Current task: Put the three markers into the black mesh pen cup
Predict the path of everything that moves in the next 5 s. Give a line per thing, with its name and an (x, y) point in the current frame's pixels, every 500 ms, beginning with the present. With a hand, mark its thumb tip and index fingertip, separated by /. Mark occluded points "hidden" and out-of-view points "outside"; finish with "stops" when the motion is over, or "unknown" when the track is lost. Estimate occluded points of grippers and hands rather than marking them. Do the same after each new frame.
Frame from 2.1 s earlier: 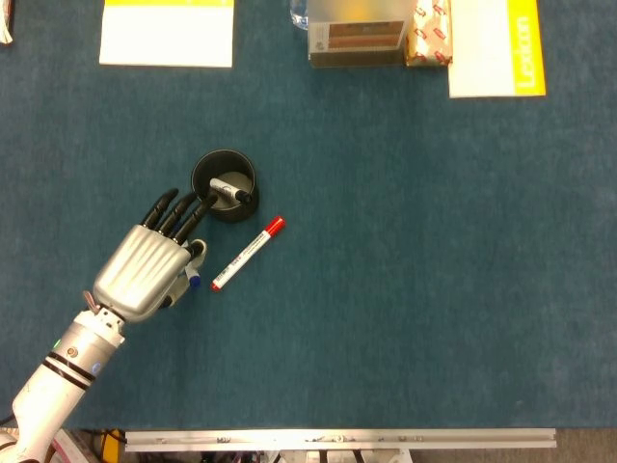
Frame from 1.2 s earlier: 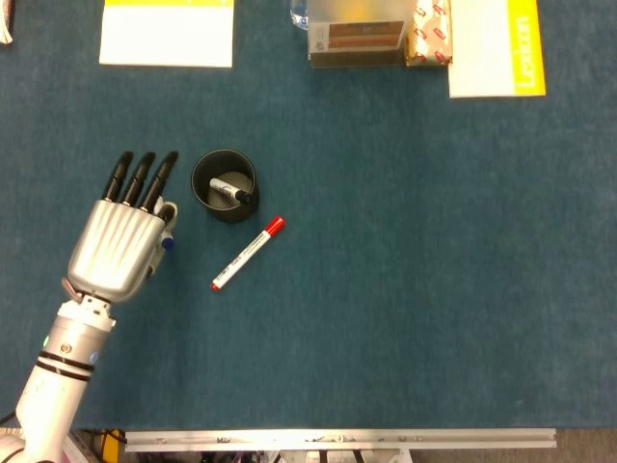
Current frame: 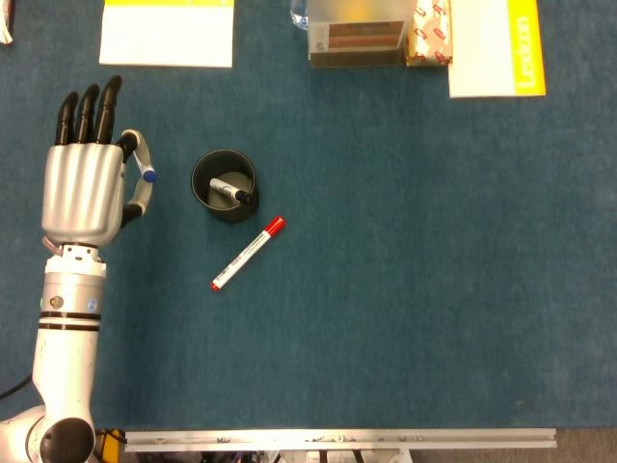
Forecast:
blue-capped marker: (143, 163) (137, 150) (133, 148) (132, 148) (135, 146) (145, 141) (164, 148) (188, 160) (208, 171) (223, 186) (232, 194)
five-fingered robot hand: (147, 177)/(147, 168) (141, 163)/(139, 153) (137, 158)/(134, 148) (135, 155)/(130, 145) (139, 153)/(132, 141) (147, 147)/(138, 134) (161, 150)/(151, 135) (181, 157)/(171, 142) (199, 168)/(192, 150) (197, 183)/(191, 153) (161, 194)/(149, 142)

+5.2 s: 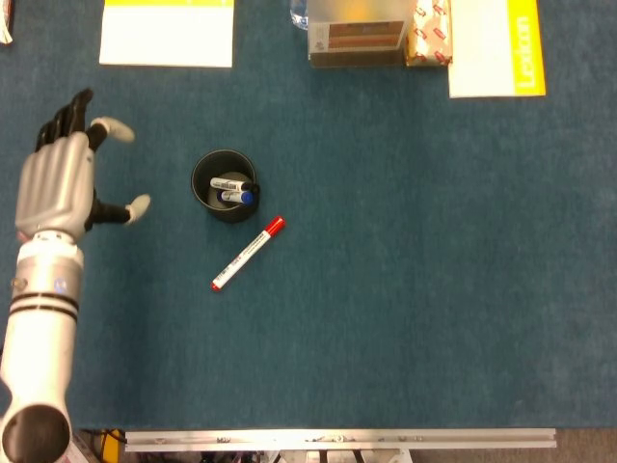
blue-capped marker: (235, 197) (235, 197) (235, 197) (235, 197) (235, 197) (235, 197) (235, 197) (235, 197) (235, 197) (233, 200) (214, 203)
black-capped marker: (234, 185) (234, 185) (234, 185) (234, 185) (234, 185) (234, 185) (234, 185) (234, 185) (234, 186) (232, 188) (214, 191)
black mesh pen cup: (226, 185) (226, 185) (226, 185) (226, 185) (226, 185) (226, 185) (226, 185) (226, 185) (225, 186) (224, 188) (204, 192)
five-fingered robot hand: (147, 198)/(132, 138) (135, 255)/(126, 213) (140, 292)/(135, 259) (154, 294)/(149, 265) (171, 282)/(164, 256) (182, 290)/(176, 265) (174, 262)/(169, 232) (182, 226)/(180, 179) (205, 225)/(202, 191) (216, 229)/(210, 208) (206, 224)/(199, 214)

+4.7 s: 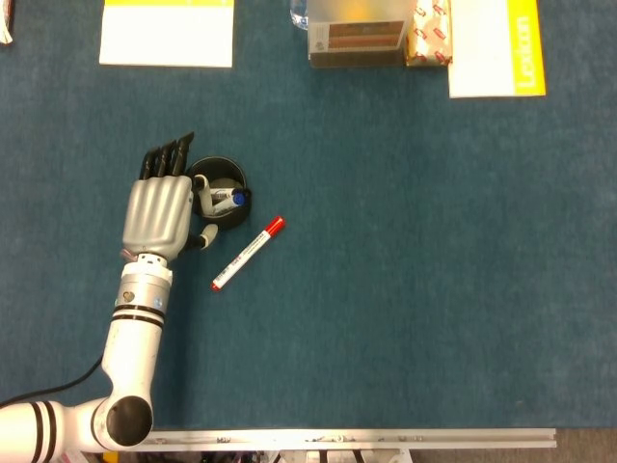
blue-capped marker: (227, 204) (203, 203) (179, 206) (157, 190) (150, 185) (154, 189) stops
black-capped marker: (228, 194) (203, 188) (178, 189) (148, 187) (140, 186) (145, 190) stops
black mesh pen cup: (219, 192) (191, 192) (163, 196) (149, 200) stops
five-fingered robot hand: (214, 226)/(208, 212) (198, 223)/(191, 215) (180, 224)/(171, 220) (165, 222)/(159, 215) (162, 215)/(155, 173) (176, 219)/(172, 154) (218, 241)/(225, 196) (252, 264)/(260, 228) (253, 265)/(262, 231) (249, 268)/(258, 234) (243, 269)/(249, 234)

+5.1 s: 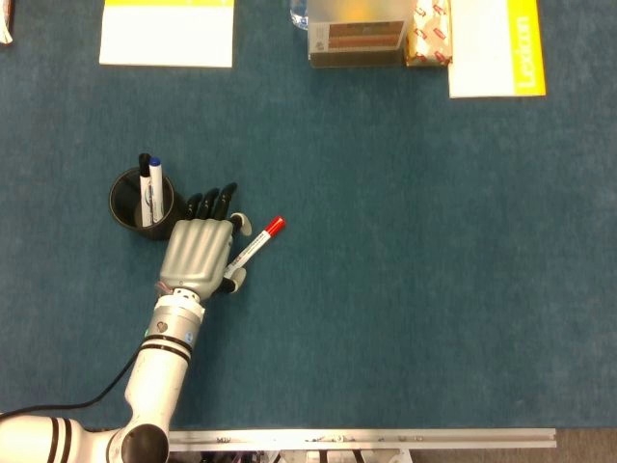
five-fingered robot hand: (242, 269)/(248, 234) (233, 267)/(237, 235) (237, 274)/(240, 242) (246, 272)/(250, 241) (245, 273)/(249, 244) (242, 276)/(246, 251) (245, 279)/(249, 254) (243, 282)/(248, 251) (233, 280)/(237, 250) (233, 280)/(236, 252) (236, 281)/(239, 259)

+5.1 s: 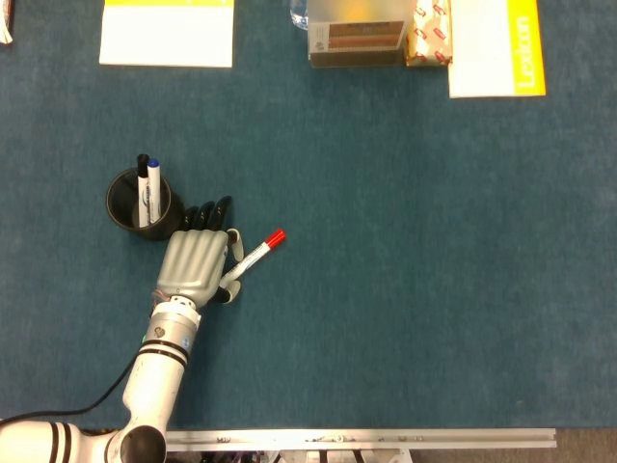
red-capped marker: (246, 262) (246, 262) (245, 263) (246, 261) (246, 261) (245, 267) (245, 267) (244, 268) (244, 270) (244, 274) (244, 275)
five-fingered robot hand: (237, 282)/(240, 260) (235, 282)/(237, 266) (234, 284)/(233, 269) (233, 283)/(233, 265) (231, 284)/(232, 264) (229, 283)/(230, 268) (229, 282)/(231, 263) (227, 285)/(227, 268) (225, 285)/(225, 270) stops

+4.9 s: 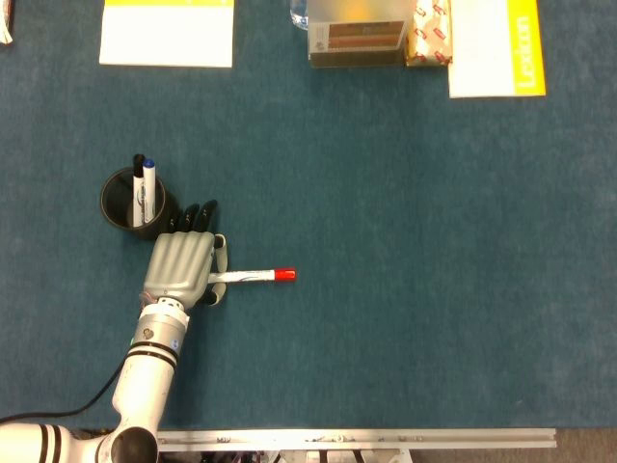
red-capped marker: (245, 276) (242, 273) (233, 269) (250, 280) (255, 274) (250, 253) (214, 215) (172, 199) (130, 192) (82, 191) (53, 197)
five-fingered robot hand: (222, 283)/(223, 272) (220, 281)/(221, 269) (209, 276)/(210, 265) (226, 286)/(228, 275) (228, 280)/(230, 269) (224, 258)/(226, 248) (186, 224)/(188, 212) (146, 208)/(148, 196) (104, 201)/(105, 188) (67, 198)/(68, 186) (46, 203)/(47, 191)

